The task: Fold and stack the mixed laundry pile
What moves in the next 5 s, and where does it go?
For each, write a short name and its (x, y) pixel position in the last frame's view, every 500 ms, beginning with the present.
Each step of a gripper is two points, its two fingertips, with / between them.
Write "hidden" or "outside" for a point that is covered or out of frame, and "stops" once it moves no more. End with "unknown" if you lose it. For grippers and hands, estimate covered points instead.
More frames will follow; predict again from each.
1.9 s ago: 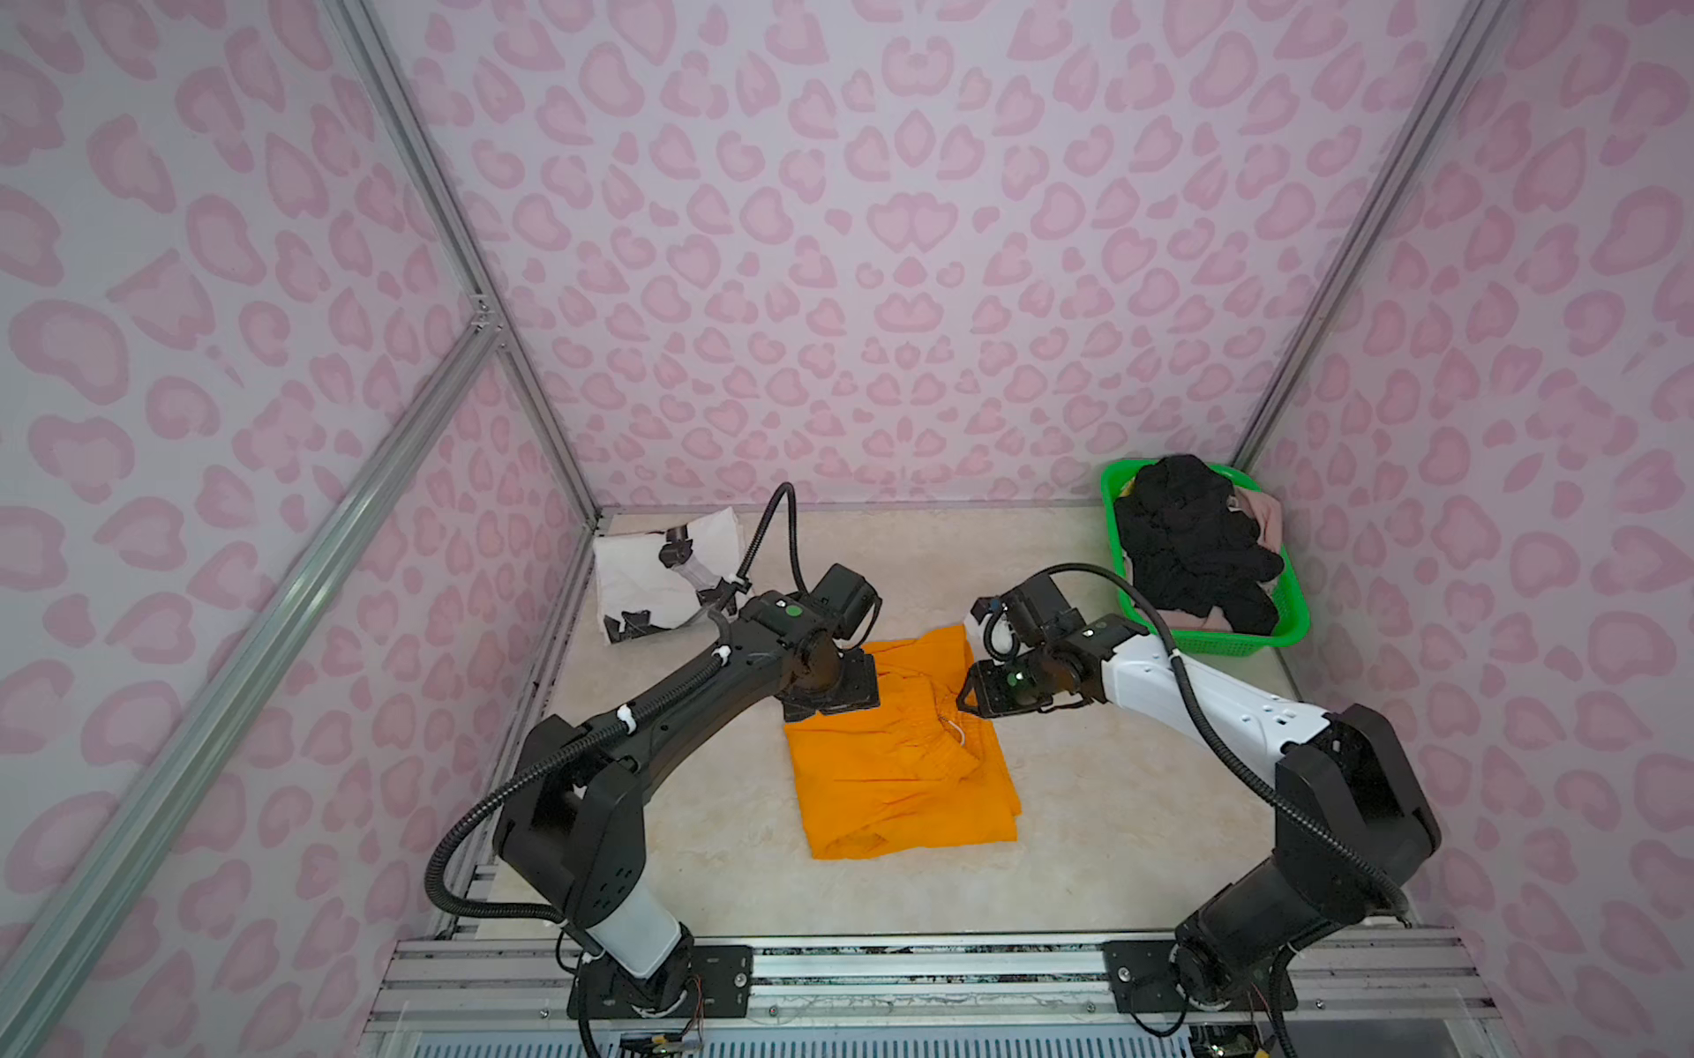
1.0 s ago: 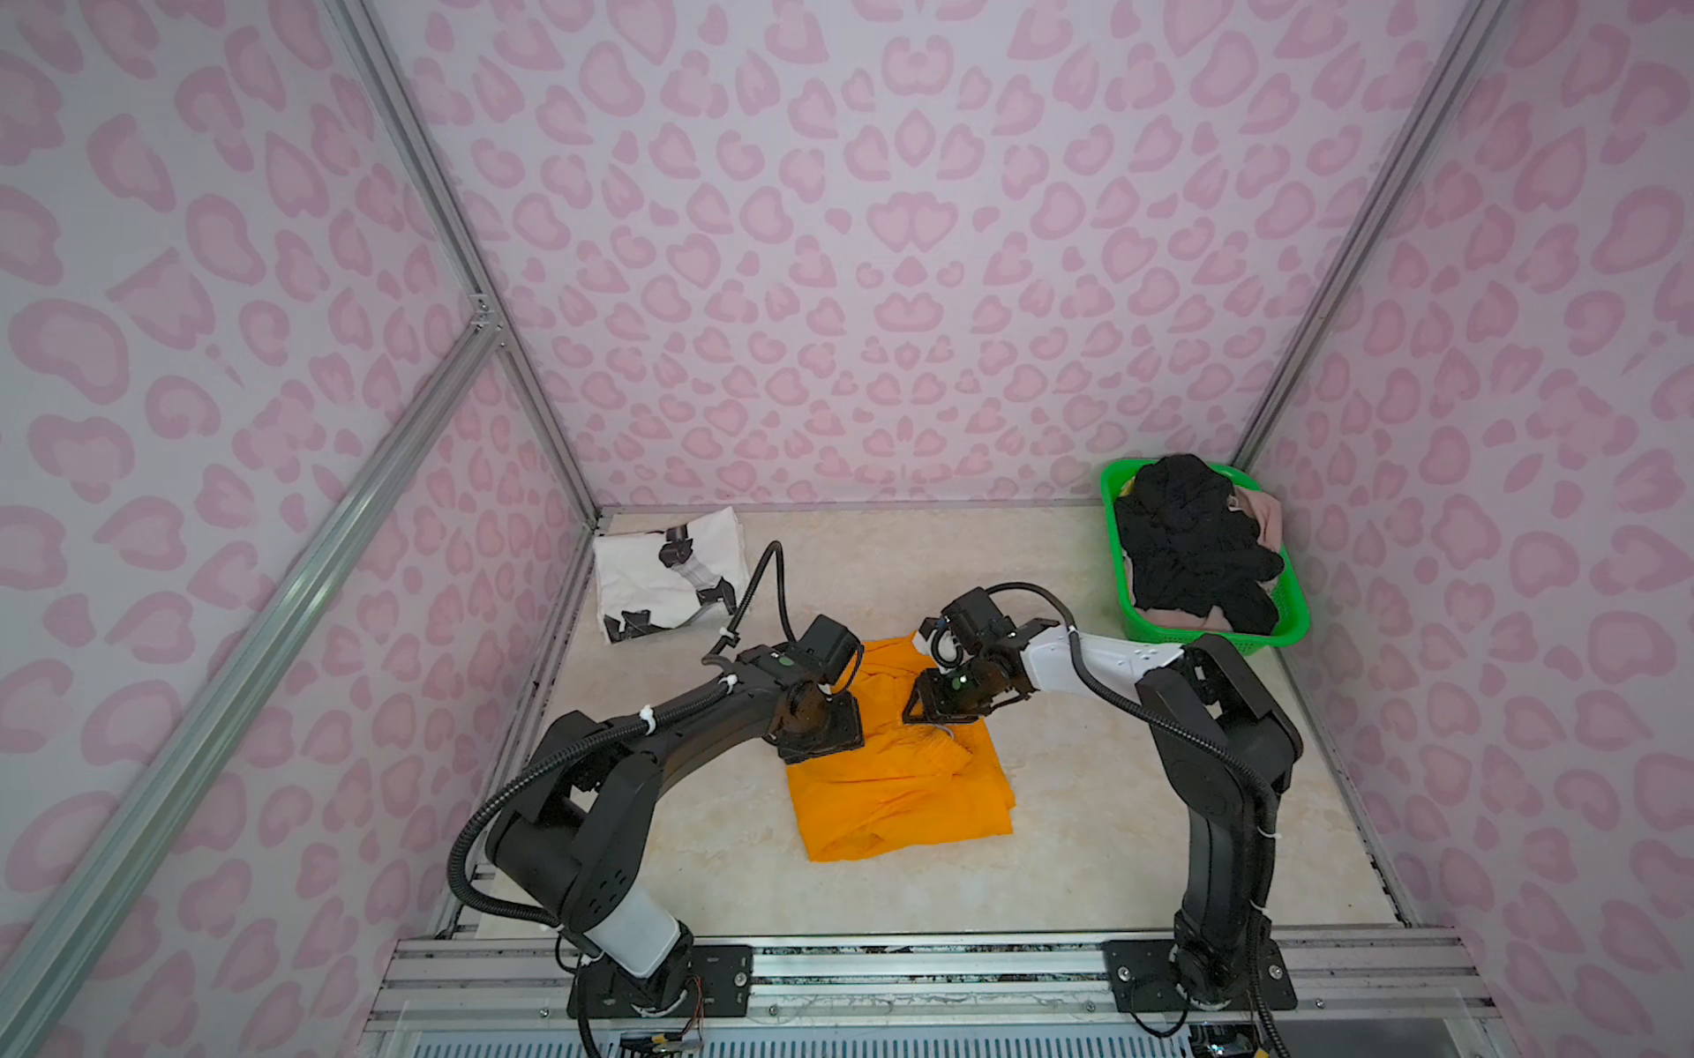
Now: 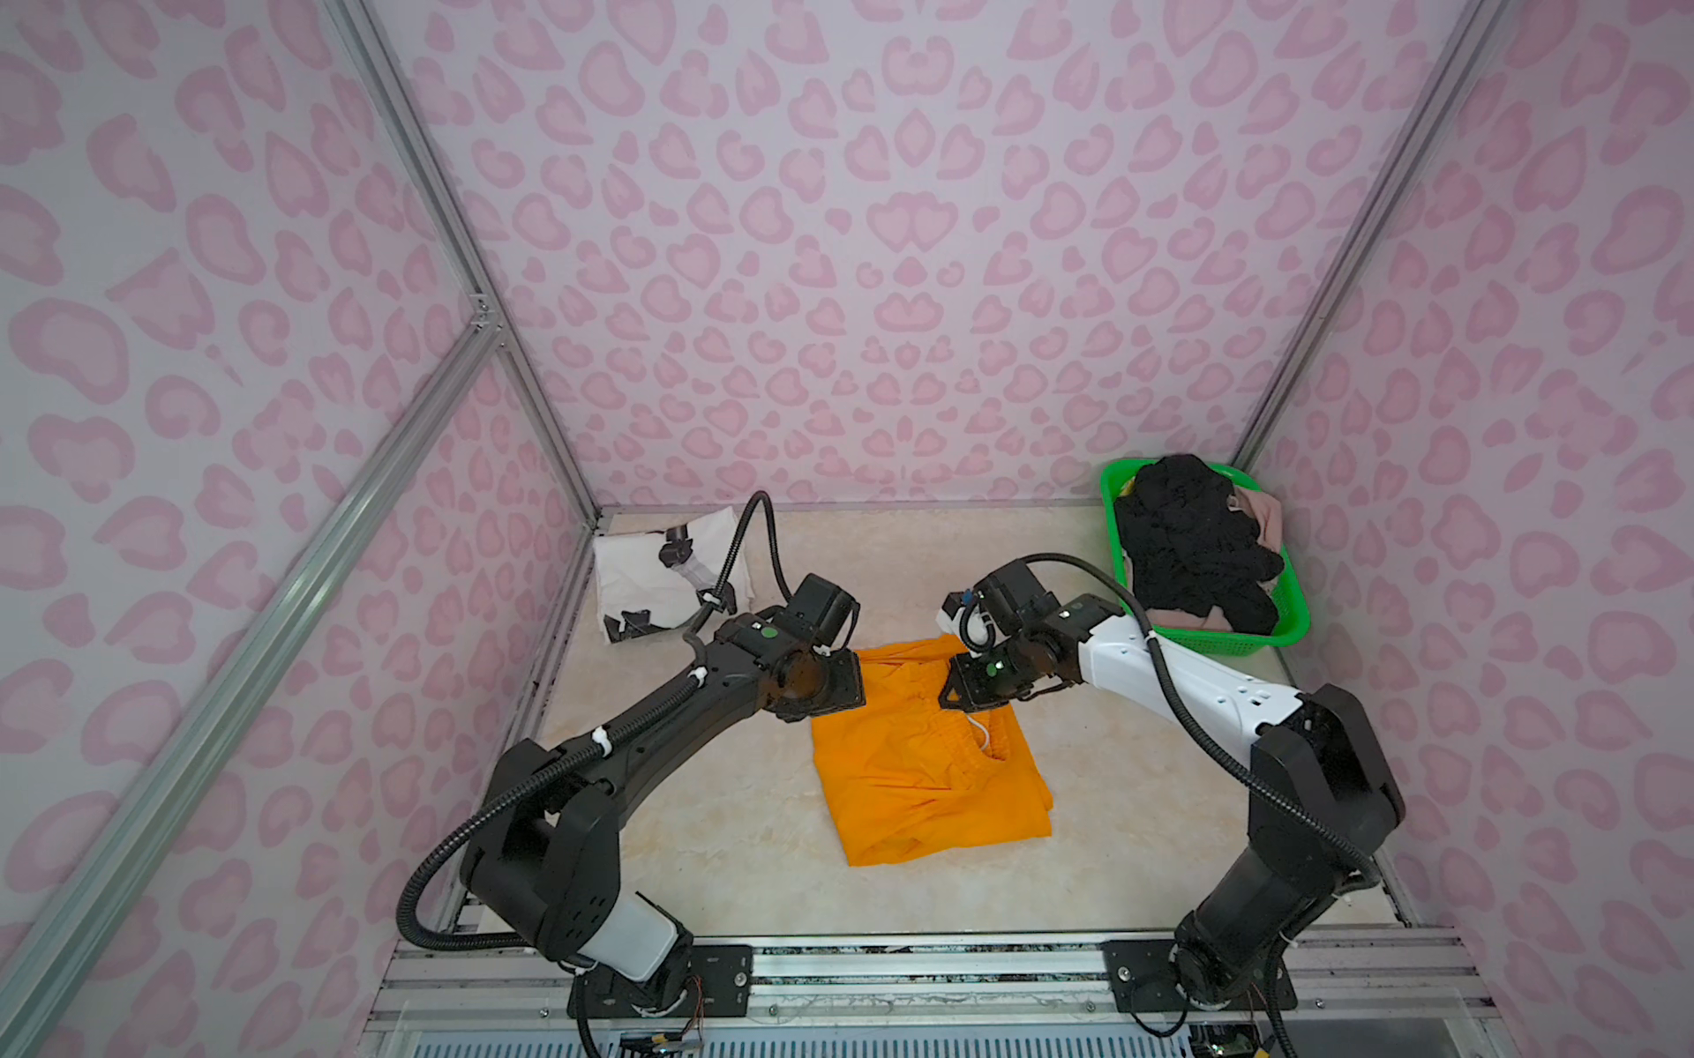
orange shorts: (924, 754) (924, 754) (921, 754) (921, 752) (956, 770) (961, 778) (961, 778) (961, 778) (971, 767) (985, 753) (998, 738)
robot's left gripper: (820, 702)/(859, 692) (814, 716)/(853, 707) (815, 721)/(854, 712) (819, 724)/(857, 715) (824, 723)/(860, 715) (863, 722)/(896, 716) (880, 739)/(910, 734) (885, 742)/(913, 738) (885, 729)/(914, 724) (880, 712)/(914, 708) (878, 689)/(926, 687)
robot's right gripper: (941, 701)/(947, 700) (937, 685)/(960, 682) (921, 684)/(935, 684) (923, 669)/(923, 669) (993, 721)/(994, 721) (1004, 732)/(1033, 732) (1010, 777)/(1047, 782) (997, 762)/(1024, 773) (998, 727)/(999, 727) (1027, 705)/(1028, 705) (1048, 696)/(1074, 690)

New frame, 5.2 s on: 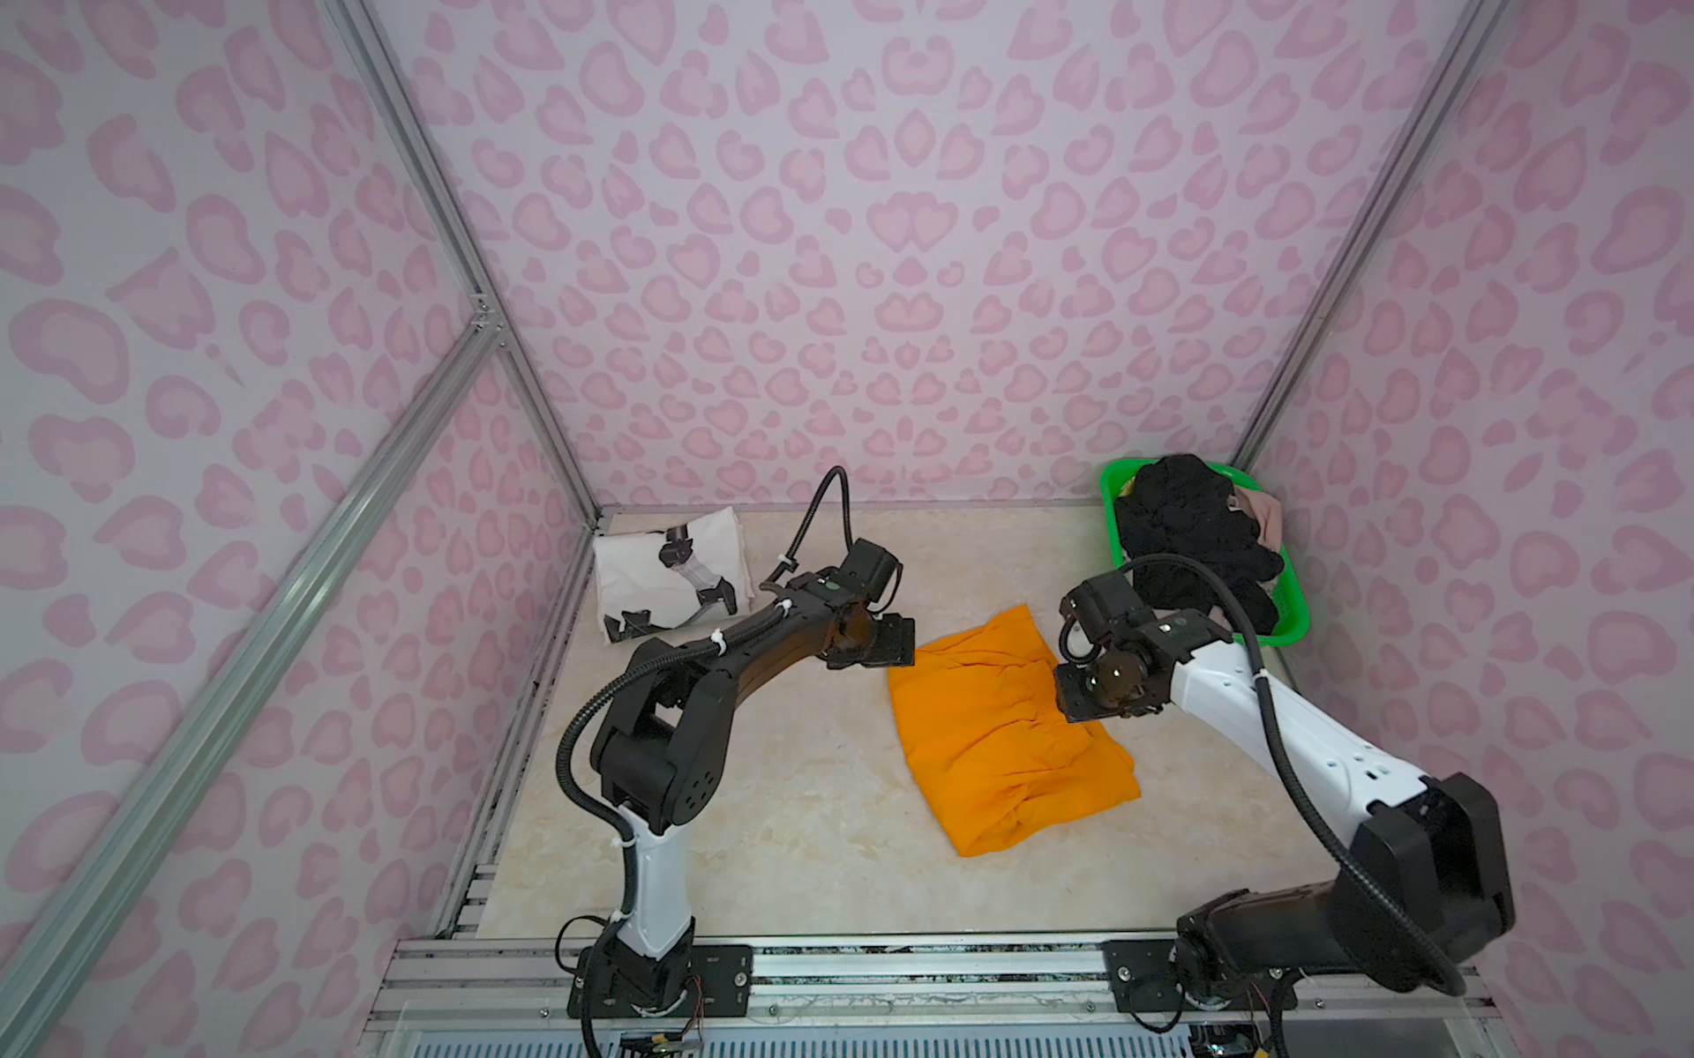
orange shorts: (1003, 733) (1001, 733) (965, 701) (943, 695) (940, 696) (940, 696) (935, 691) (877, 631) (786, 550) (725, 545) (708, 540)
robot's left gripper: (863, 657)/(912, 655) (877, 665)/(909, 664) (861, 716)/(886, 714) (837, 737)/(881, 732) (815, 697)/(869, 696) (841, 689)/(876, 690) (854, 692)/(855, 692) (824, 595)/(825, 595) (755, 505)/(756, 505) (688, 493)/(689, 493) (674, 474)/(675, 473)
robot's right gripper: (1058, 705)/(1087, 700) (1055, 800)/(1076, 804) (1030, 723)/(1049, 724) (1011, 655)/(1036, 650) (984, 712)/(1014, 708) (987, 727)/(1016, 724) (988, 723)/(1018, 720) (1007, 697)/(1040, 694) (1013, 711)/(1045, 709) (1000, 712)/(1031, 711) (982, 712)/(1012, 710)

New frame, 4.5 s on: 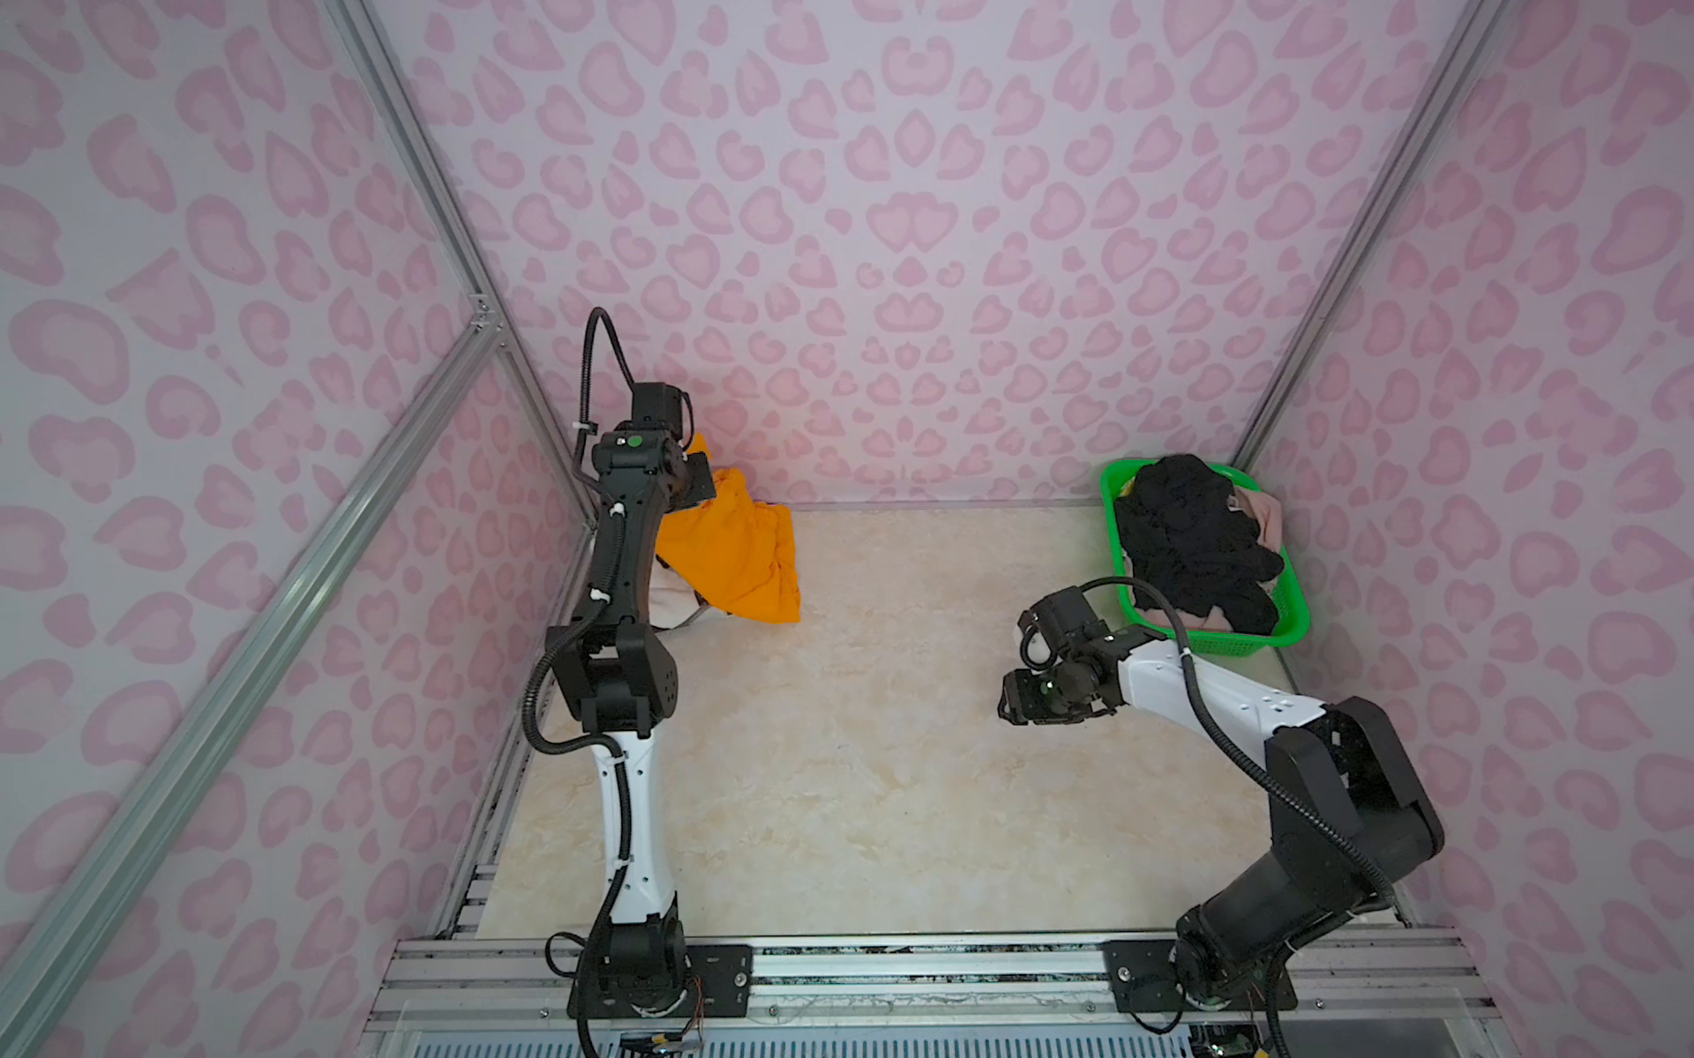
orange shorts: (725, 545) (708, 540) (691, 534) (688, 529) (678, 569) stops
robot's left gripper: (688, 493)/(689, 493) (674, 474)/(675, 473) (635, 486)/(636, 486) (638, 476)/(639, 476) (558, 520)/(604, 509) (588, 536)/(642, 523) (662, 591)/(720, 576) (719, 683)/(774, 672) (663, 676)/(730, 662) (638, 660)/(702, 643) (636, 663)/(696, 644)
robot's right gripper: (1000, 712)/(1031, 711) (982, 712)/(1012, 710) (970, 710)/(1001, 708) (960, 709)/(990, 705) (959, 708)/(989, 704) (966, 690)/(997, 685) (1032, 646)/(1067, 639) (1114, 600)/(1156, 602) (1114, 655)/(1157, 655) (1124, 653)/(1173, 656) (1096, 647)/(1156, 643)

